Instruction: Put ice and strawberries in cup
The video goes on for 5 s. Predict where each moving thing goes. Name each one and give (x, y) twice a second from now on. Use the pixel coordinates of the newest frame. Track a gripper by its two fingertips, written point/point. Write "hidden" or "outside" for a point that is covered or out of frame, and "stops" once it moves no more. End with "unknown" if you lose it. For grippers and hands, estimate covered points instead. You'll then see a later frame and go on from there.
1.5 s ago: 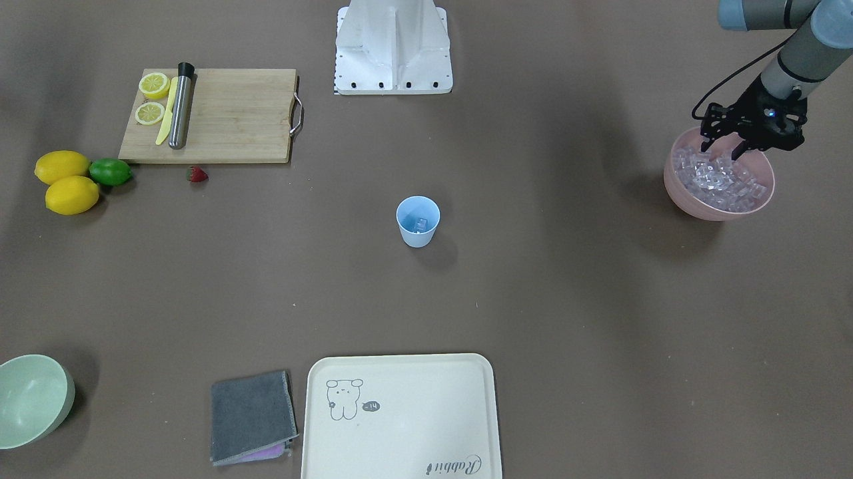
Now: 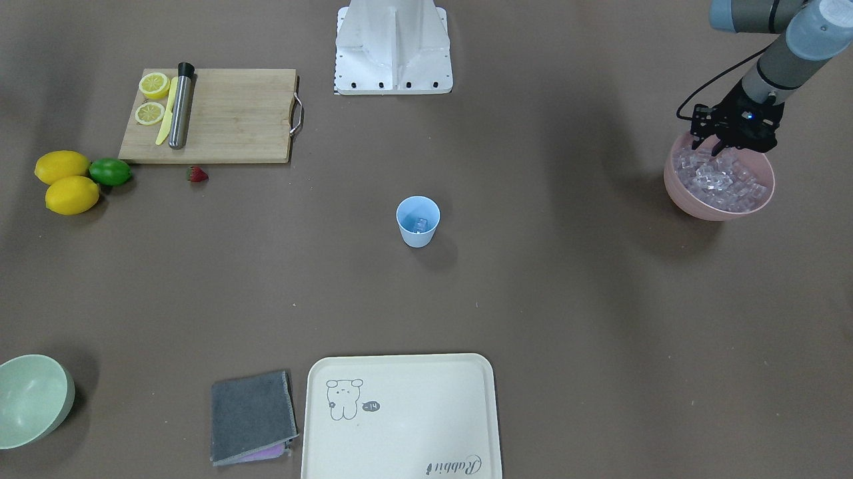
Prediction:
robot's left gripper: (712, 154)/(693, 148) (713, 155)/(695, 149) (714, 156)/(695, 150) (714, 158)/(695, 152) (703, 159)/(698, 157) (702, 159)/(698, 158) (716, 160)/(713, 159) (733, 174)/(703, 164) (734, 186)/(705, 177) (731, 181)/(701, 174) (729, 176)/(696, 174)

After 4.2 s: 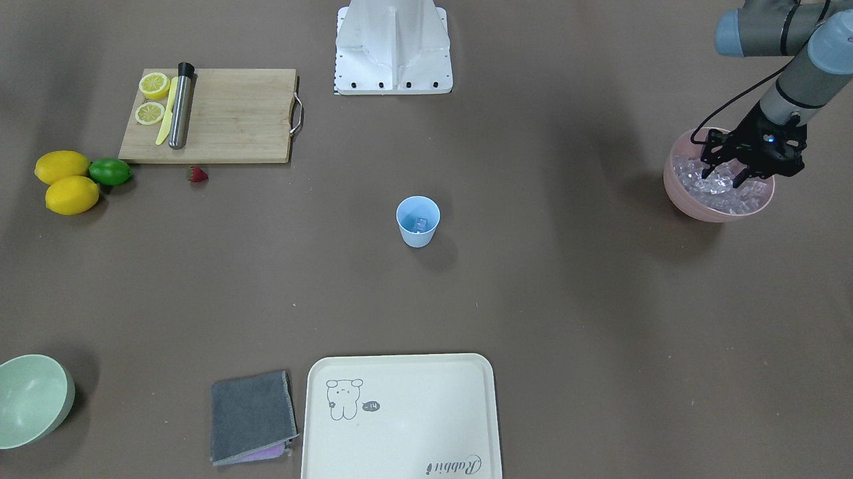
clear ice cube: (698, 173) (698, 173) (698, 173) (698, 172) (696, 171) (681, 174) (644, 183) (607, 193) (545, 201) (482, 209) (419, 217)
robot's left gripper: (733, 185)/(704, 177) (730, 178)/(699, 174) (727, 176)/(695, 175) (721, 176)/(690, 176) (708, 176)/(691, 176) (703, 166)/(691, 164) (713, 162)/(700, 160) (622, 191)/(608, 190) (505, 206)/(490, 205) (439, 206)/(424, 205) (427, 208)/(413, 208)

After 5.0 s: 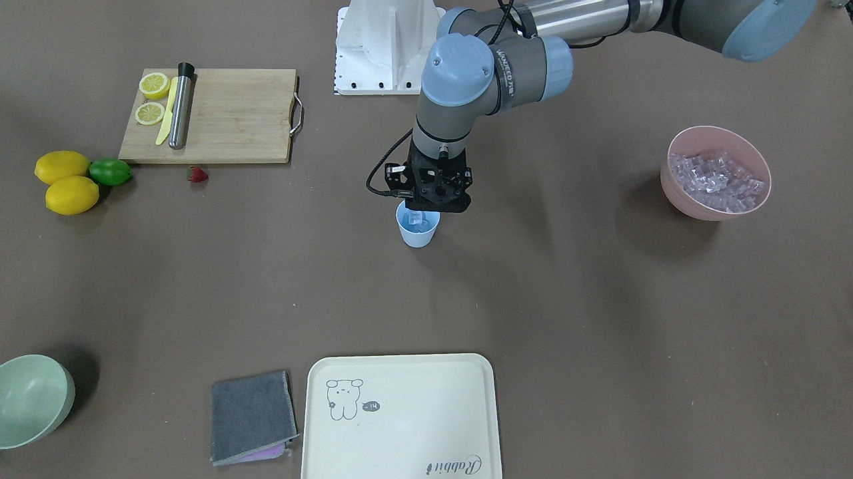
red strawberry: (197, 174) (197, 174) (197, 174) (197, 174) (197, 174) (197, 174) (197, 174) (207, 175) (248, 180) (290, 185) hidden
robot's left gripper: (428, 208)/(413, 208) (467, 205)/(417, 200) (568, 219)/(516, 211) (607, 225)/(553, 217) (609, 226)/(555, 219) (606, 226)/(552, 219) (604, 225)/(551, 219) (604, 225)/(551, 220) (605, 225)/(552, 220) (636, 234)/(581, 226) (693, 240)/(637, 230)
robot's right gripper: outside (63, 168)/(4, 184) (163, 180)/(110, 188) (205, 182)/(155, 186) (208, 186)/(163, 189) (207, 185)/(166, 188) (211, 183)/(173, 186) (204, 184)/(186, 186) (219, 183)/(202, 185) (287, 191)/(269, 194) (384, 211)/(365, 212)

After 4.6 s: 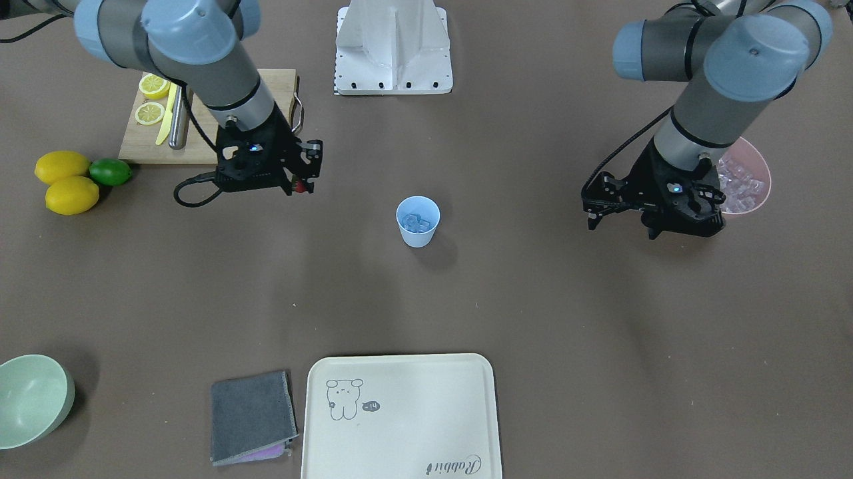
red strawberry: (299, 186) hidden hidden hidden hidden (420, 228) stops
robot's left gripper: (647, 236)/(592, 227) (700, 240)/(643, 230) (709, 240)/(652, 230) (710, 240)/(652, 230) (709, 240)/(652, 230) (763, 241)/(701, 232) outside/(830, 208) outside outside outside outside
robot's right gripper: (307, 193)/(289, 195) (399, 215)/(380, 216) (431, 227)/(413, 227) (431, 227)/(413, 227) (434, 221)/(401, 221) (375, 194)/(320, 197) (116, 216)/(49, 228) outside outside outside outside

